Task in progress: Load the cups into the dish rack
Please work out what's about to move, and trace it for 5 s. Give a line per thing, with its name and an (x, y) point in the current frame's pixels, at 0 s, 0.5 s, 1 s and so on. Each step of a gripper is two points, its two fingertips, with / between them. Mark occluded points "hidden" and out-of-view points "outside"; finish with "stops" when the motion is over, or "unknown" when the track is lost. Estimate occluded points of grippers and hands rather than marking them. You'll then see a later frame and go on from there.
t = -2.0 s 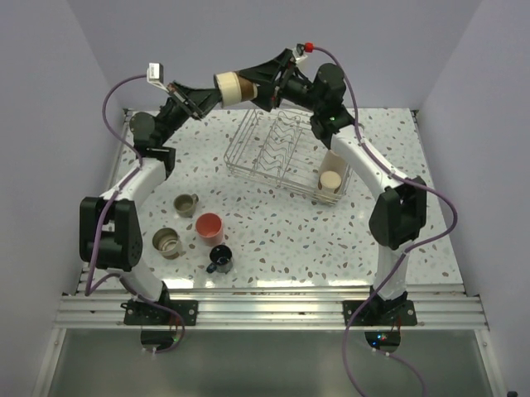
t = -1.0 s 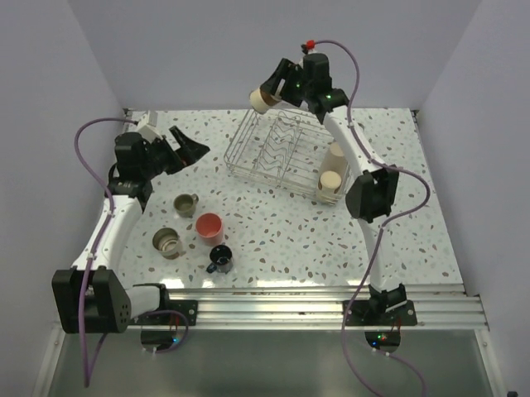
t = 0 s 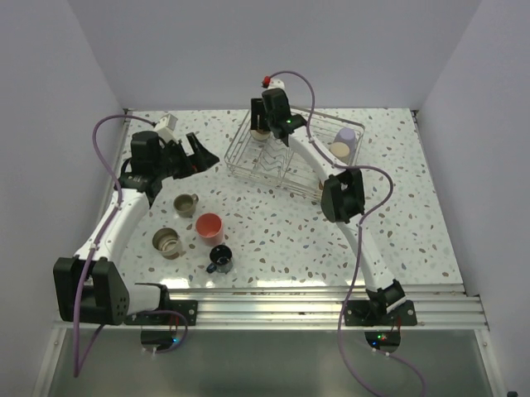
pink cup: (210, 228) (210, 228) (210, 228) (210, 228) (210, 228) (210, 228) (212, 202) (219, 146) (228, 95) stops
robot's left gripper: (197, 165)/(218, 158) (196, 165)/(217, 159) (195, 166)/(217, 159) (171, 179)/(193, 168) (176, 200)/(191, 192) (189, 217)/(204, 212) (205, 231)/(206, 231) (201, 150)/(201, 149) (219, 100)/(219, 100) stops
robot's right gripper: (255, 122)/(273, 121) (255, 122)/(274, 121) (252, 118)/(277, 116) (255, 71)/(285, 73) (274, 134)/(303, 134) (279, 140)/(308, 139) (280, 153)/(308, 152) (266, 100)/(284, 112) (253, 75)/(261, 95) (238, 67)/(245, 87) (225, 79)/(232, 93)

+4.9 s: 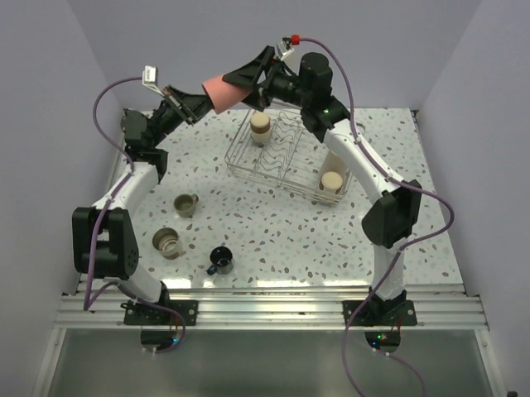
pink cup: (227, 92) (233, 98) (253, 117) (253, 138) (251, 145) (250, 153) stops
robot's left gripper: (219, 96)/(219, 96) (215, 111)/(222, 104) (185, 167)/(204, 158) (182, 177)/(201, 169) (181, 179)/(199, 172) (180, 179)/(199, 173) (180, 179)/(199, 173) (178, 179)/(197, 173) (175, 182)/(193, 176) (183, 211)/(197, 205) (189, 205)/(202, 200)
robot's right gripper: (224, 78)/(232, 94) (230, 86)/(241, 99) (249, 113)/(267, 119) (243, 130)/(263, 131) (243, 139)/(263, 136) (241, 148)/(261, 144) (241, 152)/(260, 147) (237, 154)/(262, 147) (236, 125)/(265, 120) (259, 102)/(293, 98) (263, 120)/(296, 116)

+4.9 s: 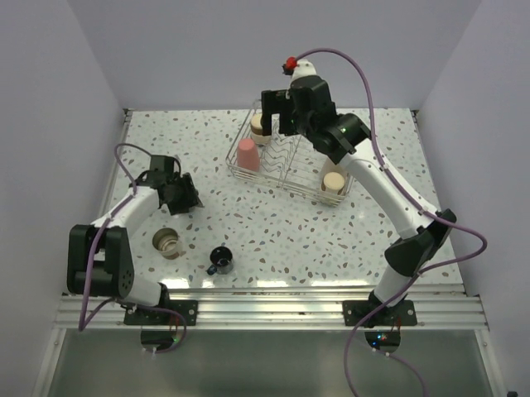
small olive mug: (185, 205) (186, 201) (189, 191) (196, 169) (206, 144) (220, 118) (233, 92) (240, 93) (244, 93) (293, 98) (311, 128)
robot's left gripper: (189, 210)/(201, 204) (186, 192)/(199, 187) (190, 201)/(197, 199) (197, 188)/(197, 188) (221, 111)/(221, 111) (224, 88)/(224, 88) (226, 90)/(226, 89) (233, 92)/(232, 91) (234, 101)/(228, 96) (221, 117)/(231, 105) (191, 154)/(215, 143)
robot's right gripper: (263, 120)/(295, 116) (265, 120)/(297, 116) (273, 121)/(305, 117) (273, 120)/(306, 117) (272, 84)/(291, 93) (250, 85)/(261, 94) (232, 89)/(245, 96) (235, 89)/(244, 95) (239, 90)/(248, 95) (287, 96)/(304, 101) (303, 125)/(322, 126)

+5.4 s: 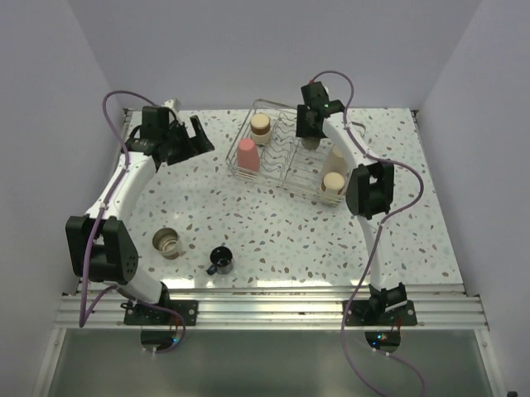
dark blue mug: (220, 260) (220, 260) (220, 260) (220, 260) (220, 260) (220, 260) (220, 260) (220, 260) (228, 239) (246, 168) (256, 104)
robot's left gripper: (189, 156)/(213, 147) (188, 159)/(213, 150) (188, 159)/(213, 151) (188, 159)/(212, 151) (182, 165)/(208, 158) (201, 201)/(224, 203) (211, 234)/(227, 237) (208, 250)/(223, 252) (216, 253)/(217, 253) (241, 166)/(242, 166) (249, 105)/(249, 105)
robot's right gripper: (303, 136)/(321, 136) (303, 140)/(321, 140) (303, 143)/(320, 143) (298, 142)/(323, 142) (296, 113)/(323, 115) (292, 115)/(320, 119) (296, 134)/(324, 137) (296, 136)/(324, 139) (296, 136)/(324, 139) (289, 97)/(316, 103) (258, 79)/(264, 99)

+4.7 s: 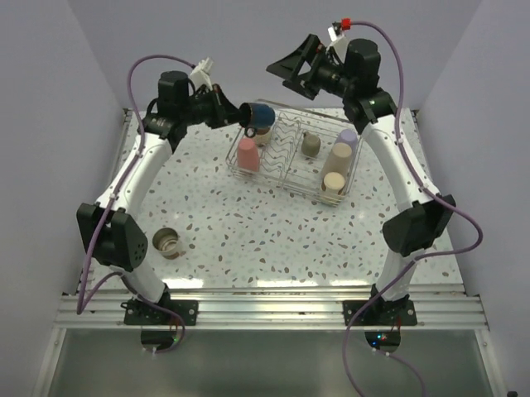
dark blue mug: (257, 117) (254, 98) (250, 98) (242, 98) (240, 96) (237, 100) (261, 106) (309, 139) (304, 156) stops
robot's left gripper: (247, 117)/(248, 117) (249, 100)/(249, 100) (243, 99)/(243, 99) (235, 100)/(235, 99) (234, 98)/(234, 97) (236, 103)/(238, 99) (211, 117)/(224, 106) (162, 155)/(187, 141) (159, 177)/(186, 165) stops
robot's right gripper: (268, 69)/(283, 83) (254, 78)/(257, 98) (253, 82)/(255, 99) (248, 86)/(253, 102) (244, 89)/(249, 101) (242, 94)/(248, 105) (265, 100)/(275, 110) (306, 132)/(326, 132) (300, 154)/(318, 150) stops

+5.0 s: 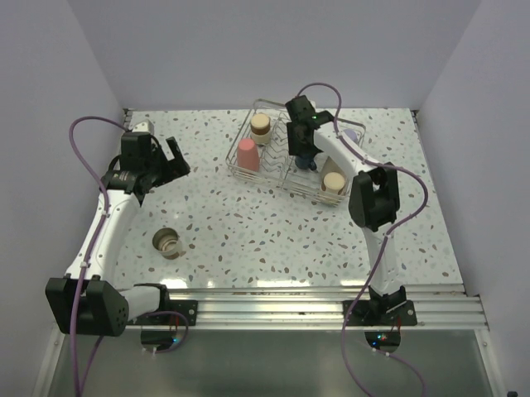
cream cup with brown patch: (167, 243) (167, 243) (167, 243) (167, 243) (167, 243) (177, 223) (214, 158) (246, 114) (252, 109) (256, 113) (267, 116)
robot's left gripper: (161, 178)/(188, 167) (161, 178)/(188, 167) (160, 182)/(187, 170) (162, 222)/(190, 212) (172, 244)/(191, 237) (183, 240)/(184, 240) (223, 140)/(223, 139) (248, 110)/(248, 110) (248, 110)/(248, 110) (247, 115)/(249, 112) (211, 147)/(231, 134)
robot's right gripper: (298, 154)/(316, 152) (296, 153)/(318, 151) (292, 144)/(319, 142) (295, 128)/(325, 127) (297, 142)/(326, 141) (304, 142)/(334, 142) (289, 117)/(313, 124) (267, 100)/(278, 113) (254, 103)/(263, 116) (253, 108)/(260, 117) (279, 123)/(299, 125)

